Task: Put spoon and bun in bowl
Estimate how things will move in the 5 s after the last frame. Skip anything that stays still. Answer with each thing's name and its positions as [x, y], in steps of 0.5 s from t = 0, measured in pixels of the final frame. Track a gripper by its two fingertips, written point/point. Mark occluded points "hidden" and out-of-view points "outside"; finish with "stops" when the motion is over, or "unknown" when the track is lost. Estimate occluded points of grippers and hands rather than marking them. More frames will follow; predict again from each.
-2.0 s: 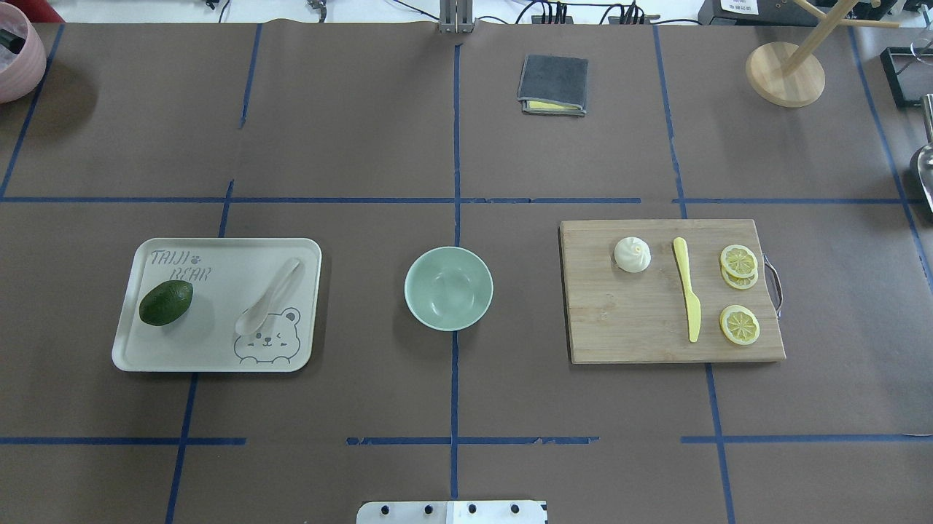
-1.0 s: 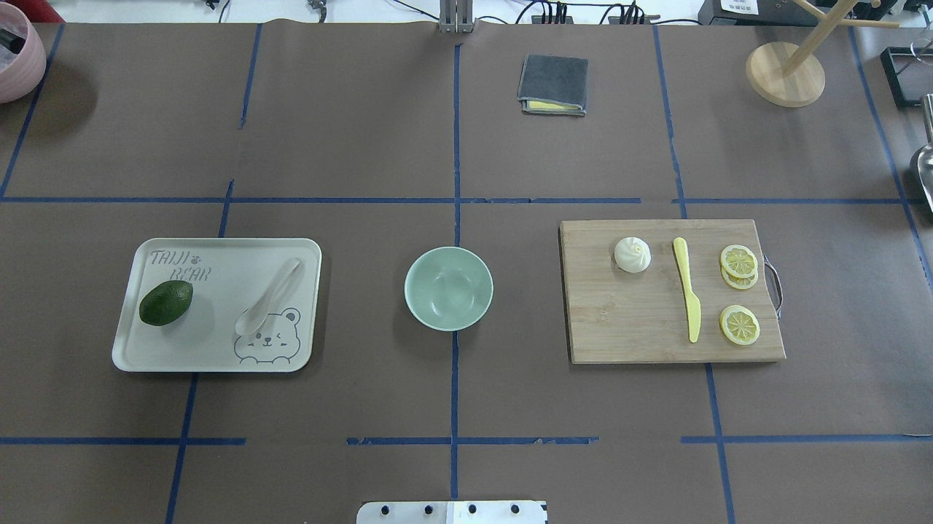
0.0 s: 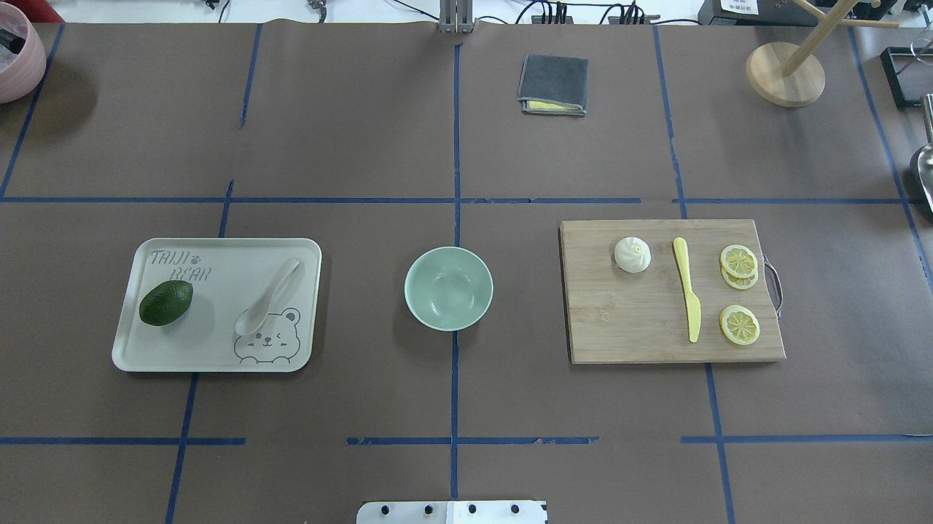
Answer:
white soup spoon: [267, 298] [267, 298] [267, 298] [267, 298] [267, 298] [267, 298] [267, 298] [268, 297] [289, 288] [360, 252] [432, 265]
robot's left gripper: outside [49, 93]/[86, 124] [181, 159]/[226, 183] [252, 234]/[294, 254] [259, 256]/[297, 275] [261, 263]/[291, 278] [267, 271]/[291, 283] [276, 274]/[284, 279] [290, 262]/[299, 265] [352, 222]/[362, 221] [418, 232]/[428, 229]

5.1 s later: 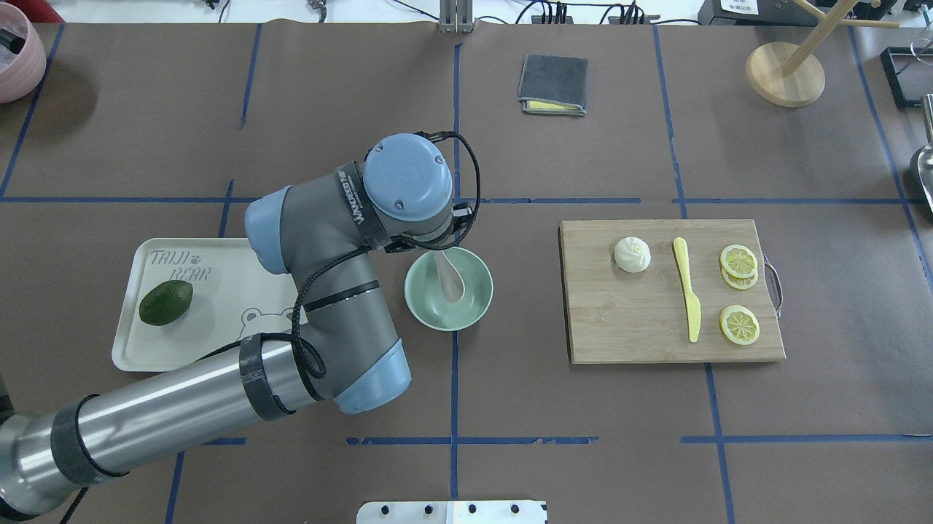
white soup spoon: [445, 268] [451, 289] [444, 277] stops
robot's left gripper: [426, 240]/[435, 237] [435, 264]/[445, 260] [397, 270]/[441, 262] [302, 197]/[358, 216] [78, 102]/[135, 127] outside outside stops
robot's right gripper: outside outside outside outside [881, 165]/[932, 147] [772, 171]/[824, 159] [675, 222]/[731, 212] [618, 263]/[668, 250] [614, 266]/[659, 254] [621, 260]/[654, 251] [623, 250]/[628, 249]

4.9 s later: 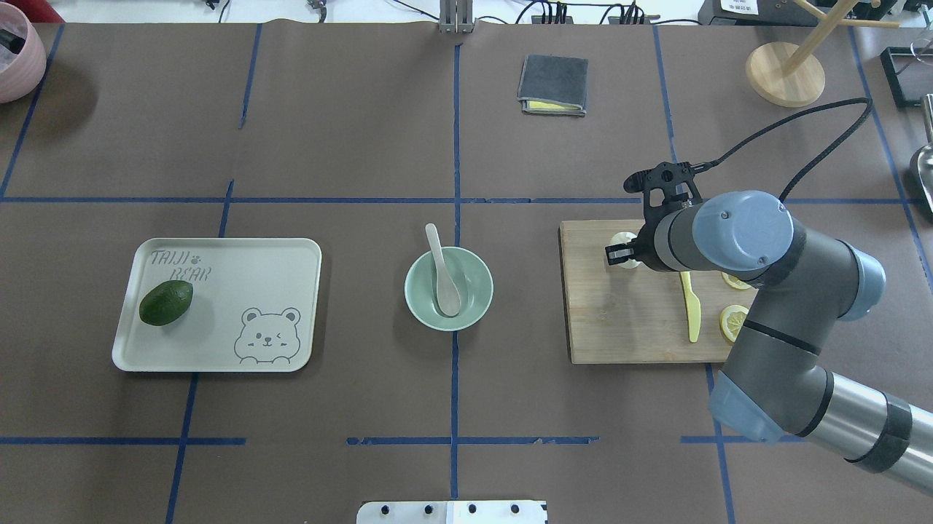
round white bun: [625, 250] [599, 237] hidden hidden [458, 300] stops
robot's right gripper: [626, 251]/[630, 250] [571, 235]/[576, 235] [472, 261]/[476, 261] [447, 288]/[457, 287] [447, 256]/[499, 250] [621, 148]/[675, 129] [859, 136]/[910, 110] outside outside outside outside

